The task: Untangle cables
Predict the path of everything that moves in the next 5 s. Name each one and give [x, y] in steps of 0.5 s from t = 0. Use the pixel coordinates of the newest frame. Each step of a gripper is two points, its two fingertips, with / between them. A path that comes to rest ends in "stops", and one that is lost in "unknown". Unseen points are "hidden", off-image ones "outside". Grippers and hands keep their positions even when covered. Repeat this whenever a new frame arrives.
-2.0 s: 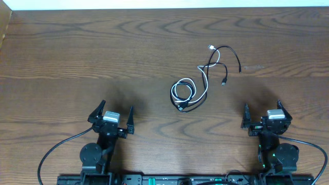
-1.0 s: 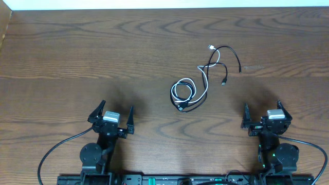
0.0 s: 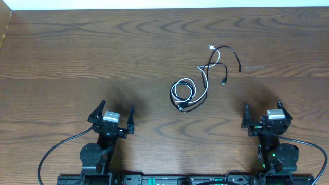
robot's left gripper: [106, 101]/[132, 107] [106, 101]/[132, 107] [107, 102]/[132, 108] [109, 105]/[134, 109] [109, 105]/[133, 108] [112, 109]/[136, 108] [116, 102]/[139, 101] [110, 92]/[135, 88] [149, 84]/[171, 89] [168, 92]/[181, 96] [181, 97]/[181, 97]
robot's right gripper: [246, 104]/[276, 102] [246, 104]/[276, 102] [246, 104]/[276, 102] [246, 104]/[275, 103] [243, 105]/[271, 104] [241, 101]/[268, 100] [240, 102]/[266, 100] [240, 102]/[267, 101] [238, 102]/[264, 100] [238, 102]/[263, 100] [237, 102]/[257, 101]

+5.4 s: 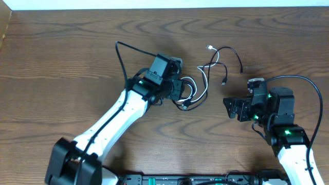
white USB cable: [194, 82] [194, 82] [199, 87] [213, 90] [211, 94] [180, 89] [149, 84] [191, 94] [189, 94] [189, 95] [187, 97]
thick black cable: [205, 81] [205, 81] [211, 83] [225, 95] [229, 117] [190, 116] [151, 116] [177, 112] stops
thin black cable: [196, 87] [196, 87] [202, 92] [212, 104] [212, 106] [180, 98] [148, 90] [170, 97] stops
robot's left gripper: [174, 85]/[184, 88] [171, 87]/[181, 89] [183, 93]/[184, 93] [211, 97]/[211, 98] [190, 97]/[191, 97] [150, 89]/[151, 89] [145, 65]/[146, 65] [162, 82]/[176, 83] [151, 98]/[165, 98] [158, 100]/[167, 100] [159, 100]/[166, 100]
robot's right gripper: [225, 99]/[244, 97] [224, 100]/[243, 98] [225, 100]/[242, 98] [219, 99]/[235, 96] [222, 103]/[222, 103] [256, 106]/[256, 106] [245, 100]/[251, 103] [233, 102]/[247, 106] [213, 105]/[228, 107] [201, 107]/[210, 111] [200, 104]/[200, 104]

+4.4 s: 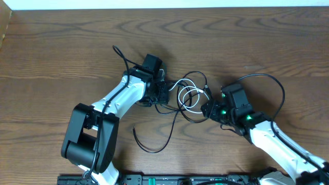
white USB cable: [189, 94] [187, 97] [188, 99] [248, 83] [295, 81] [309, 85] stops
thick black cable: [177, 112] [176, 112] [175, 112] [179, 112] [180, 111] [179, 109] [176, 108] [169, 106] [168, 106] [171, 104] [179, 108]
thin black cable: [171, 97] [171, 97] [172, 98] [168, 101] [167, 102] [167, 97] [165, 90] [160, 94] [160, 96] [161, 97] [164, 99]
robot's left gripper: [157, 99]/[168, 100] [159, 100]/[166, 100] [162, 100]/[163, 100] [149, 106]/[150, 106] [145, 105]/[146, 105] [145, 105]/[146, 105] [156, 76]/[157, 76] [149, 90]/[150, 90] [149, 93]/[150, 93] stops
robot's right gripper: [202, 107]/[212, 112] [199, 104]/[200, 105] [212, 108]/[212, 108] [298, 44]/[298, 44] outside outside [257, 56]/[280, 60] [192, 89]/[210, 90] [177, 96]/[189, 103] [181, 91]/[185, 93] [186, 95]/[186, 95]

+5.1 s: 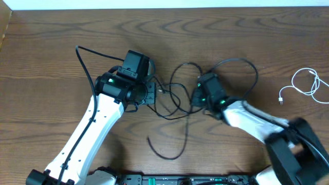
white USB cable: [307, 87] [307, 87] [307, 87] [307, 87] [307, 87] [307, 87] [307, 87] [307, 87] [307, 87] [311, 95] [311, 95]
thick black cable: [181, 109] [285, 64] [302, 76] [307, 95] [304, 104] stops
thin black cable: [166, 100] [167, 103] [166, 103] [166, 103] [176, 98] [181, 91] [177, 89] [190, 96] [263, 50] [316, 70] [314, 72]
robot's left gripper: [149, 94]/[150, 94] [145, 94]/[146, 94] [143, 94]/[144, 94] [143, 94]/[144, 94] [181, 80]/[181, 81] [199, 65]/[200, 66] [201, 57]/[201, 58] [156, 78]/[166, 79] [146, 90]/[158, 91] stops
robot's right gripper: [195, 95]/[195, 95] [305, 37]/[305, 37] outside outside [263, 67]/[284, 75] [197, 93]/[215, 98] [184, 98]/[185, 99] [206, 97]/[206, 97] [298, 19]/[298, 19] outside outside

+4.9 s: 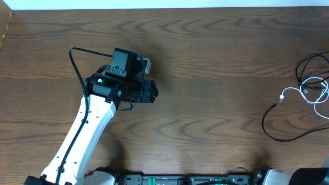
thin black cable: [315, 70] [310, 77] stops
robot's left gripper: [146, 91]/[158, 92] [146, 91]/[158, 92] [133, 77]/[148, 79] [112, 111]/[135, 110] [101, 117]/[125, 113] [92, 122]/[118, 118] stops
robot's right gripper: outside outside [266, 56]/[292, 63] [240, 95]/[265, 98] [236, 108]/[263, 110] [252, 119]/[283, 120] [254, 124]/[286, 127] [275, 97]/[308, 104] [262, 95]/[293, 98] [244, 103]/[274, 99] [242, 104]/[272, 102]

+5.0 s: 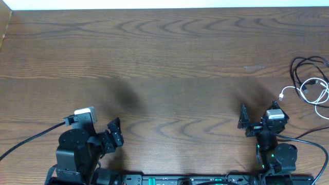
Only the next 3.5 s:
robot's left gripper: [92, 122]/[118, 118] [92, 122]/[118, 118] [89, 126]/[115, 121] [85, 102]/[109, 99] [82, 104]/[107, 99] [86, 107]/[110, 103] stops

